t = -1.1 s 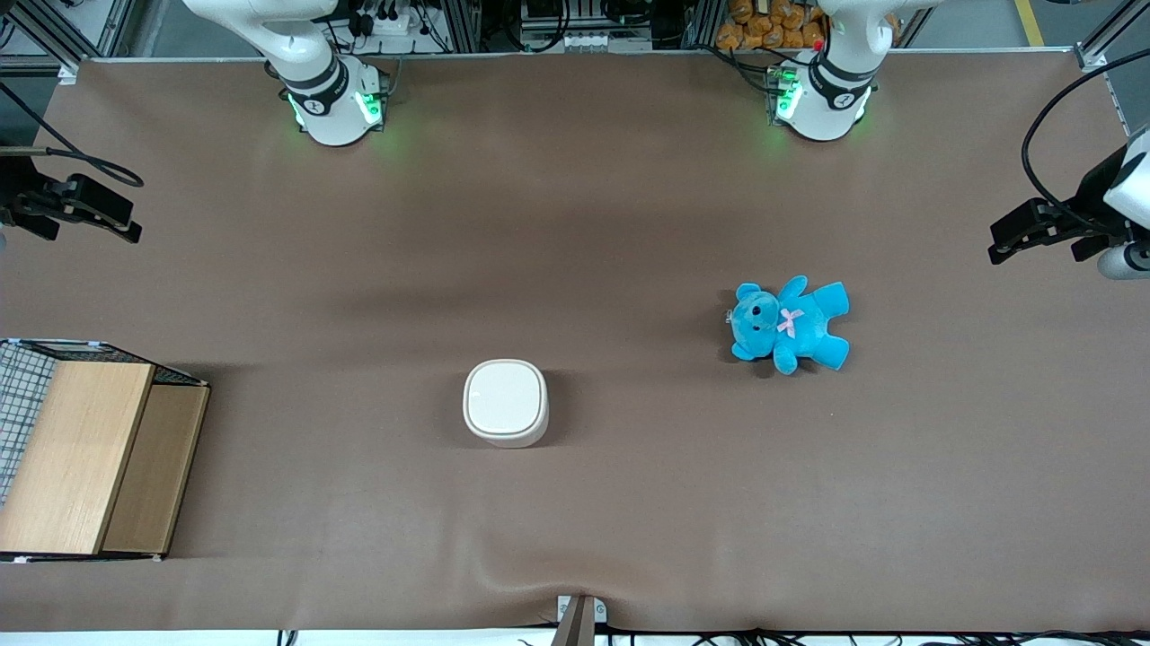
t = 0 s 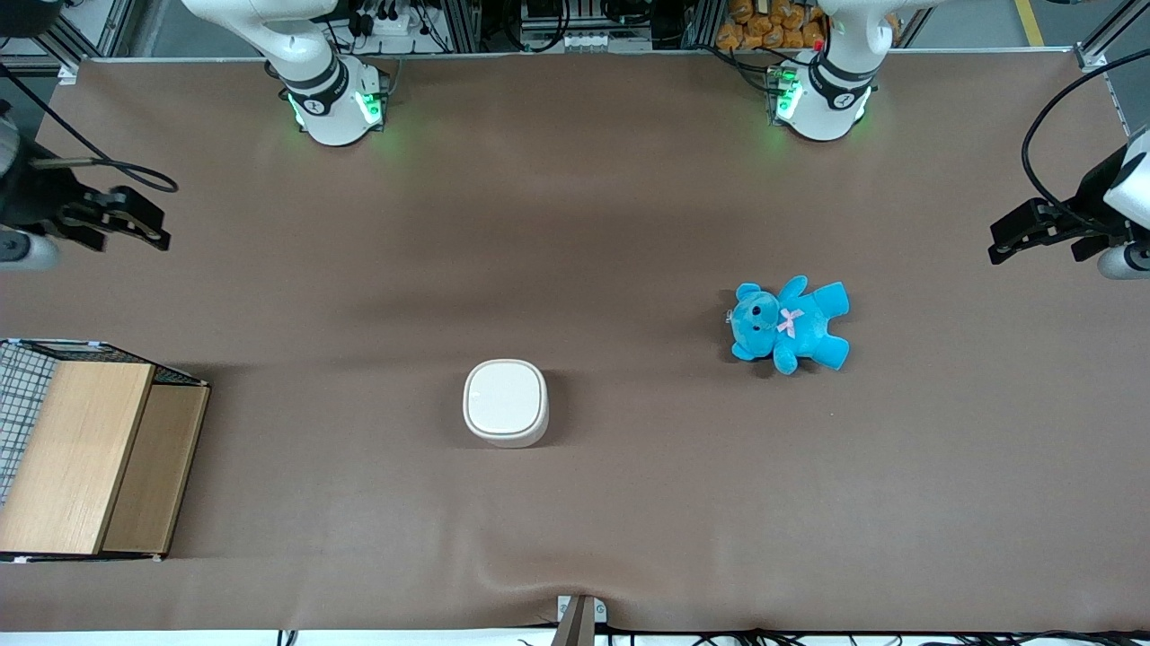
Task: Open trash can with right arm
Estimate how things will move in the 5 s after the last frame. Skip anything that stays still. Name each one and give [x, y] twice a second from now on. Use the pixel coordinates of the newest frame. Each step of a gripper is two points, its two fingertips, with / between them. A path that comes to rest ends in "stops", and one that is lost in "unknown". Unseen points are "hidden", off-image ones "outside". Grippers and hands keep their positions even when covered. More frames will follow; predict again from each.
gripper: [104, 245]/[167, 243] [217, 292]/[231, 291] [316, 352]/[317, 352] [419, 385]/[419, 385] [471, 408]/[471, 408] [479, 409]/[480, 409] [478, 409]/[479, 409] [479, 410]/[480, 410] [479, 393]/[479, 393] [497, 377]/[498, 377] [484, 359]/[507, 365]

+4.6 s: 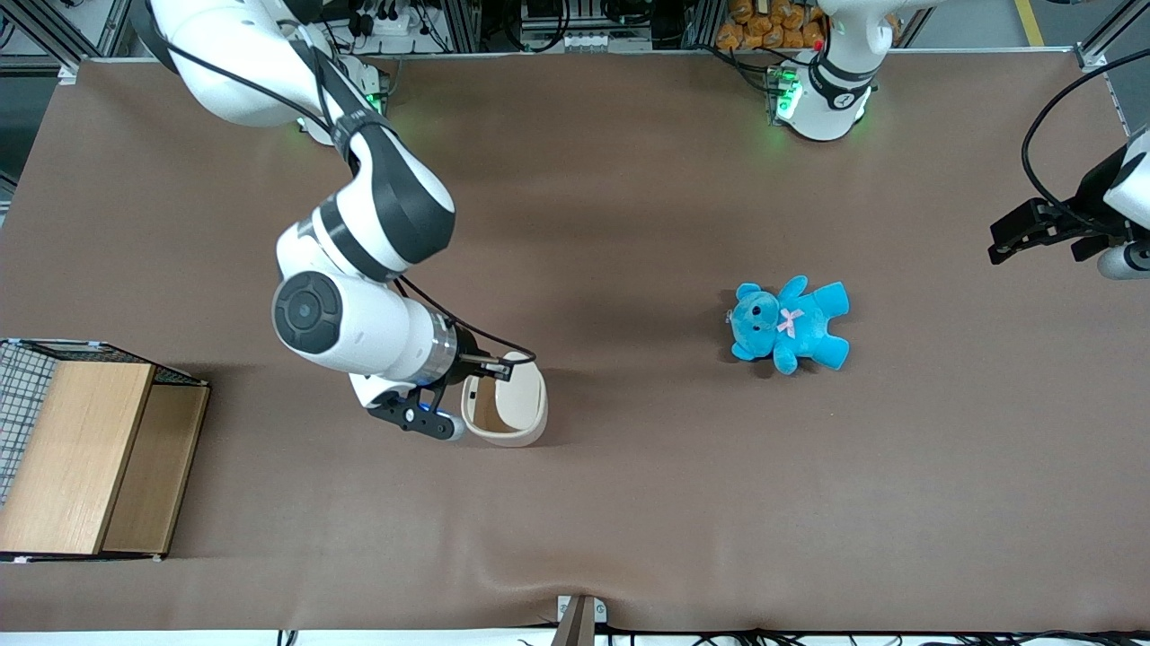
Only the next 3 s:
gripper: [499, 369]/[502, 370] [469, 352]/[506, 361] [345, 333]/[404, 349] [217, 300]/[288, 306] [104, 259]/[180, 263] [66, 191]/[145, 195] [43, 199]/[124, 198]

